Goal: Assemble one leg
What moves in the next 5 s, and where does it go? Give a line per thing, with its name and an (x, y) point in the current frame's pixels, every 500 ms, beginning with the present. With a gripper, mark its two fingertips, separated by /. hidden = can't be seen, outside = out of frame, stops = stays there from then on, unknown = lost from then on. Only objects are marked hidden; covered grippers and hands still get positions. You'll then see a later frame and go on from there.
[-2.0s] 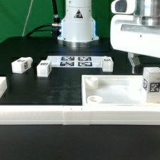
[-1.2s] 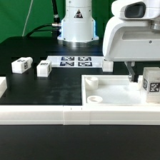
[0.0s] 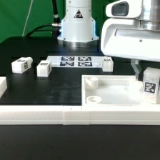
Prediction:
gripper: (144, 81)/(159, 83) (145, 80)/(156, 84) (147, 79)/(152, 84) (148, 78)/(152, 85) (141, 76)/(159, 88) (137, 77)/outside (134, 80)/outside (139, 81)/outside (143, 80)/(158, 82) (144, 79)/(157, 83) (148, 78)/(154, 84)

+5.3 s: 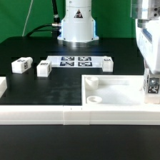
white table leg with tags: (152, 86) (152, 86) (152, 86) (152, 86) (152, 86) (152, 86) (151, 86) (150, 86) (147, 85) (143, 85) (141, 84)
white square tabletop: (118, 93) (118, 93) (118, 93) (118, 93) (118, 93) (118, 93) (117, 92) (117, 92) (116, 91) (113, 91) (112, 90)
gripper: (150, 78)/(152, 84) (149, 77)/(153, 86) (145, 76)/(159, 88) (140, 75)/outside (135, 77)/outside (135, 77)/outside (138, 79)/outside (142, 79)/(158, 80) (136, 77)/(150, 80) (128, 75)/(143, 80) (122, 73)/(150, 84)

